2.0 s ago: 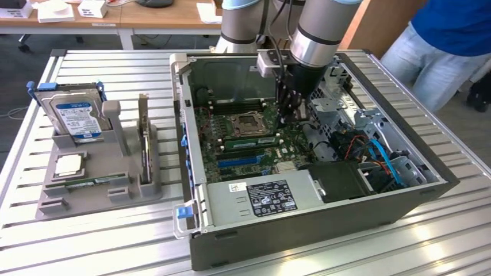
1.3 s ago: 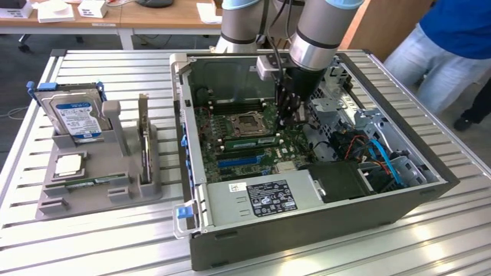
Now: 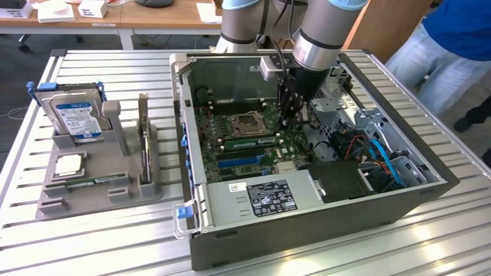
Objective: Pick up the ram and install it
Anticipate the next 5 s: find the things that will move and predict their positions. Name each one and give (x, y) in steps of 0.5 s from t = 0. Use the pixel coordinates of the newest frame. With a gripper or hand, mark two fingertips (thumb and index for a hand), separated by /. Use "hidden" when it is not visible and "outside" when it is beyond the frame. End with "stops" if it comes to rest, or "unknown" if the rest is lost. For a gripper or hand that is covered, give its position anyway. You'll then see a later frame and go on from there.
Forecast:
hand on the left: outside outside outside outside outside outside outside outside outside (443, 2)/(436, 6) (458, 16)/(450, 20)

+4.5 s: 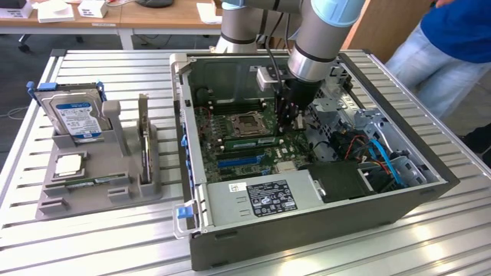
hand on the left: (443, 2)/(436, 6) (458, 16)/(450, 20) (473, 29)/(463, 33) (487, 42)/(477, 47) outside outside outside outside outside outside outside

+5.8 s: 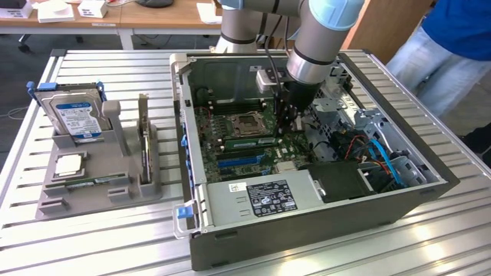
hand on the right: outside outside outside outside outside outside (463, 4)/(466, 10) (454, 12)/(456, 19) (443, 23)/(442, 31) outside outside
gripper: (278, 136)/(278, 136) (279, 134)/(279, 134) (279, 131)/(279, 131) (279, 131)/(279, 131) (277, 132)/(277, 132) (271, 132)/(271, 132) (265, 133)/(265, 133) (259, 133)/(259, 133) (253, 134)/(253, 134) (248, 134)/(248, 135) (244, 135)/(244, 135)

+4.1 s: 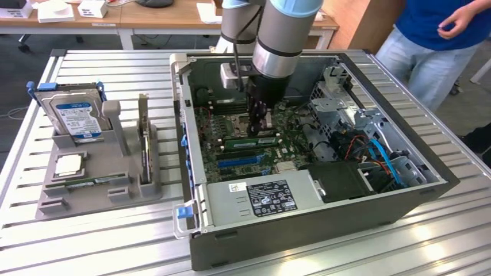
gripper: (252, 134)/(252, 134) (247, 135)/(247, 135) (243, 135)/(243, 135) (241, 135)/(241, 135) stops

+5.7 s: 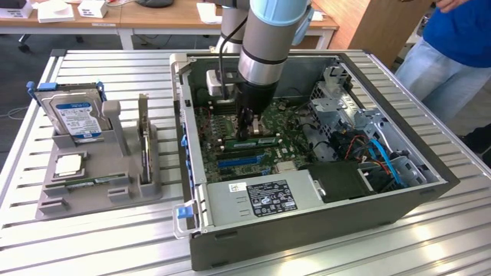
hand on the left: (450, 6)/(443, 12) (470, 8)/(462, 13) (480, 11)/(473, 17) (485, 15)/(479, 21) (476, 16)/(468, 24) (460, 12)/(450, 23) outside outside (457, 4)/(463, 12) (486, 38)/(478, 45) (476, 46)/(469, 50)

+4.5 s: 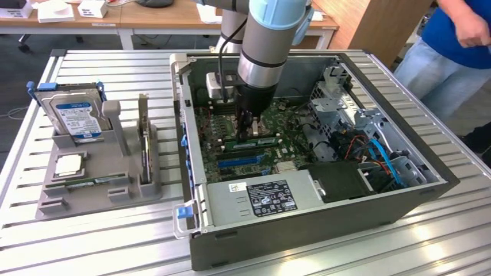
hand on the left: (486, 38)/(478, 45) (476, 46)/(469, 50) (470, 50)/(463, 54) (469, 50)/(463, 54) (469, 50)/(463, 55) (468, 50)/(463, 55) (467, 50)/(462, 55) (466, 51)/(460, 56) (464, 52)/(459, 57) stops

